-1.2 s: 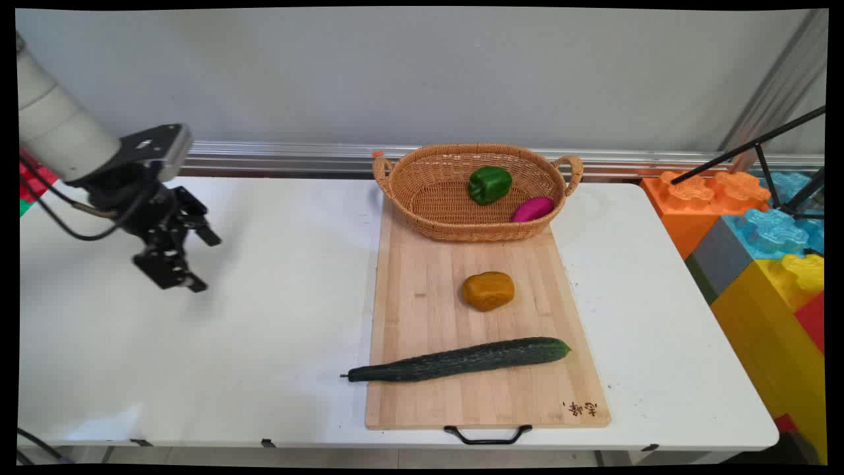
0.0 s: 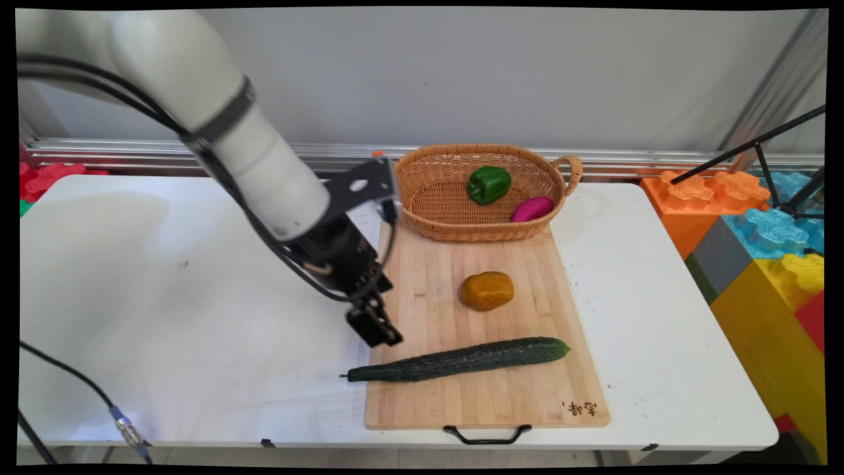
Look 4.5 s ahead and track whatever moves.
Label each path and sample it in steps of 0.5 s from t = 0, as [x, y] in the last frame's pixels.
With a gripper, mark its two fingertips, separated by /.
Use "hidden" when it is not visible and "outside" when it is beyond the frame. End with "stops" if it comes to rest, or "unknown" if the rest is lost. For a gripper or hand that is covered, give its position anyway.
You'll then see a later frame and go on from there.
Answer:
long green cucumber: [459, 360] [459, 360] [459, 360] [459, 361] [462, 361] [490, 336] [534, 271] [553, 172] [517, 140] [491, 142]
black robot gripper: [394, 340]/[388, 286] [413, 361]/[405, 307] [432, 381]/[423, 328] [433, 386]/[426, 347] [430, 382]/[425, 357] [456, 356]/[451, 333] [497, 291]/[490, 271] [515, 193]/[506, 175] [484, 161]/[476, 143] [462, 162]/[454, 143]

